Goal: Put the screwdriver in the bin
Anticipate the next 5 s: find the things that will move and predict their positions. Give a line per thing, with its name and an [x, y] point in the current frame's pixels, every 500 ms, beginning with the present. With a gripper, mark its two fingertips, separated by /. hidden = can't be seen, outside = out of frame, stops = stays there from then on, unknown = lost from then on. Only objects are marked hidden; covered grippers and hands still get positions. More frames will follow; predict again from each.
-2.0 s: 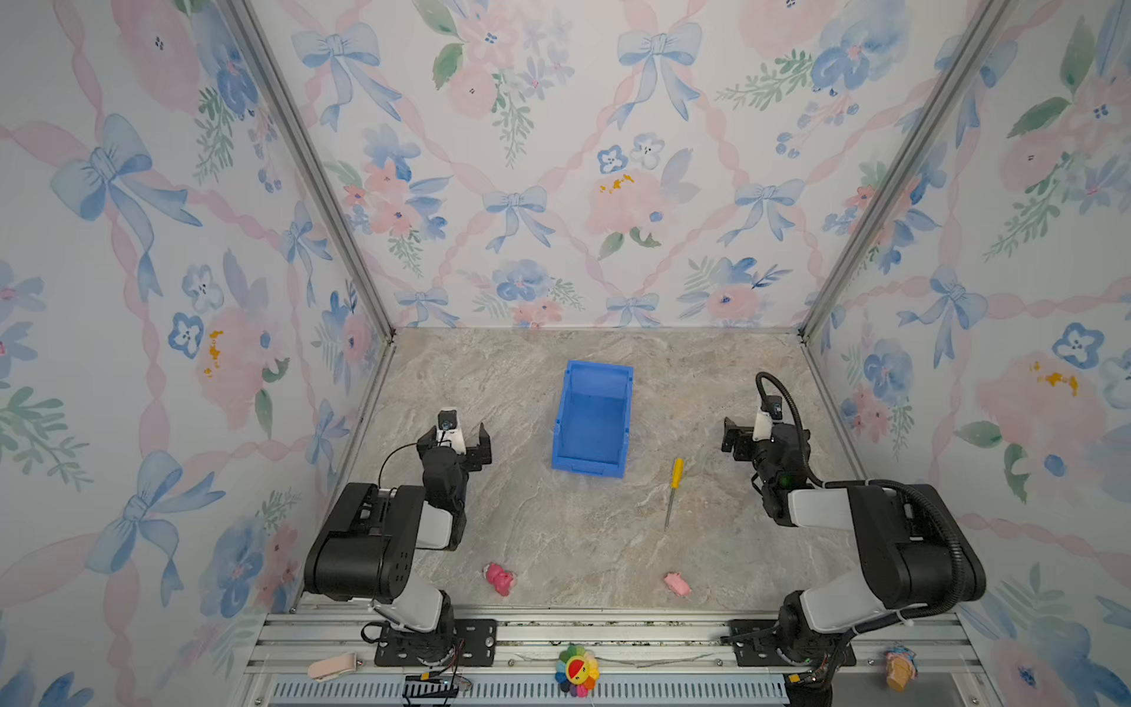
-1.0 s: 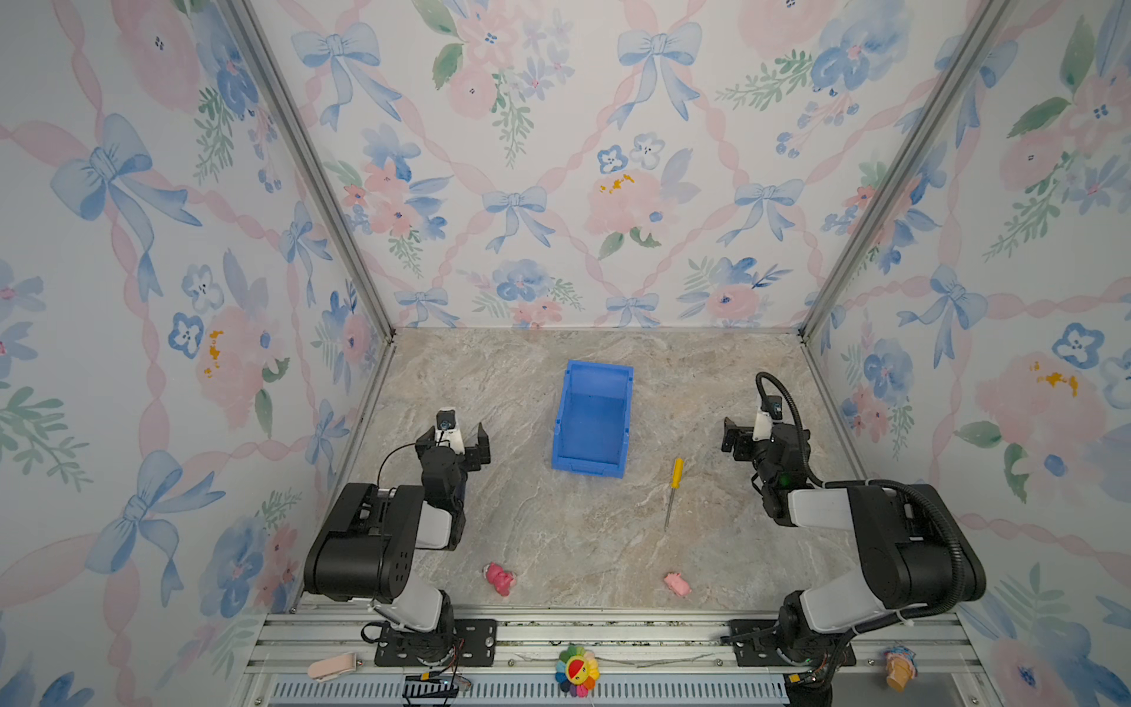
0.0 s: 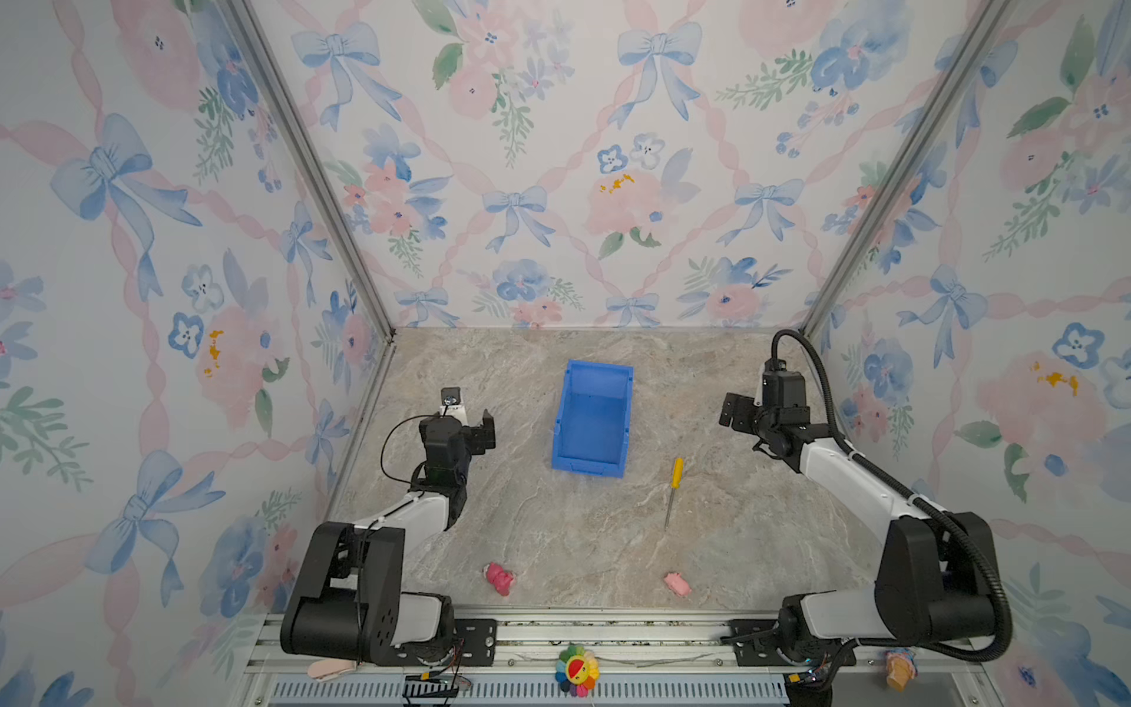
yellow-handled screwdriver: [673, 488] [673, 488] [673, 488] [673, 488] [674, 488] [677, 490] [672, 478] [660, 449] [622, 428] [589, 421] [580, 418]
robot's left gripper: [441, 415]/[486, 413] [462, 410]/[505, 408] [519, 419]/[554, 425] [550, 437]/[582, 453] [550, 437]/[583, 454] [548, 436]/[582, 453] [542, 432]/[578, 450] [529, 435]/[567, 451] [517, 433]/[558, 447] stops
robot's right gripper: [724, 405]/[766, 414] [675, 450]/[716, 457] [660, 463]/[700, 470] [662, 473]/[689, 477] [666, 472]/[684, 475] [672, 472]/[679, 473] [671, 465]/[677, 466] [659, 430]/[666, 431] [612, 401]/[618, 402] [587, 391]/[593, 393] [581, 392]/[587, 393]

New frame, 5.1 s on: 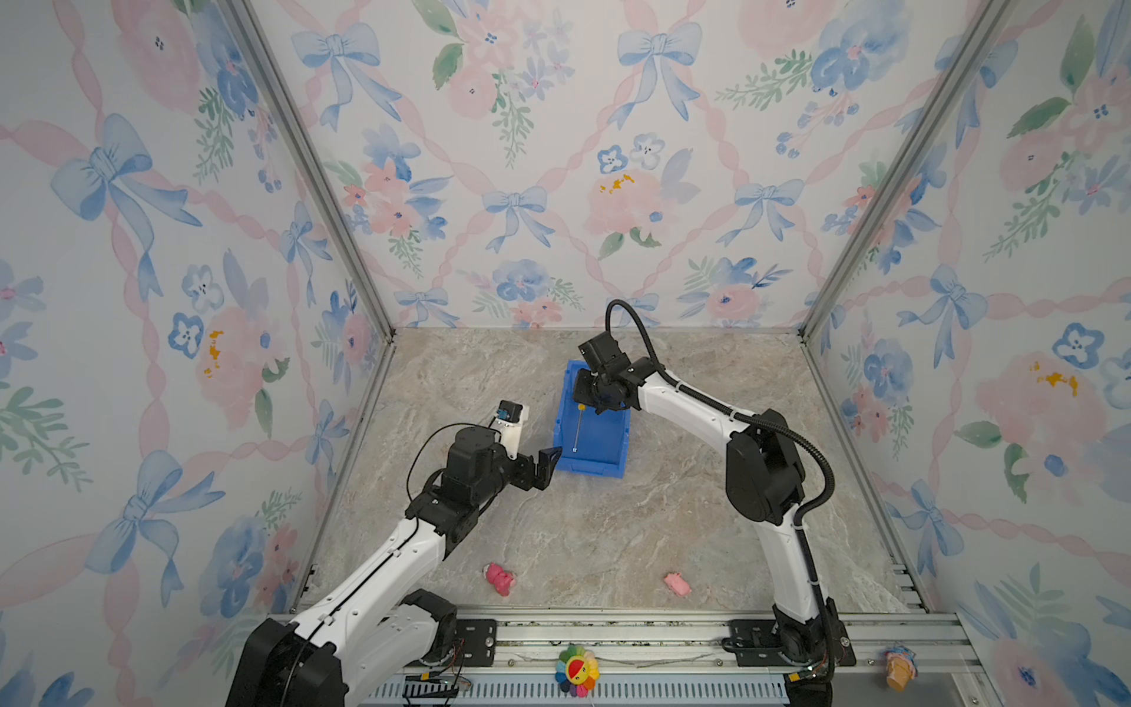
robot's left gripper: [520, 435]/[560, 450] [519, 435]/[559, 451] [518, 435]/[558, 450] [517, 434]/[558, 449] [497, 432]/[541, 441] [479, 435]/[525, 439] [449, 443]/[496, 440] [431, 471]/[478, 469] [438, 455]/[484, 457] [446, 425]/[490, 427] [444, 424]/[487, 425]
robot's right gripper: [580, 392]/[586, 393] [579, 401]/[585, 403] [576, 400]/[584, 402] [575, 400]/[586, 403] [582, 388]/[595, 391] [607, 388]/[639, 389] [706, 416]/[751, 423] [748, 454]/[791, 467] [741, 446]/[783, 452] [731, 423]/[771, 426] [726, 424]/[766, 425]

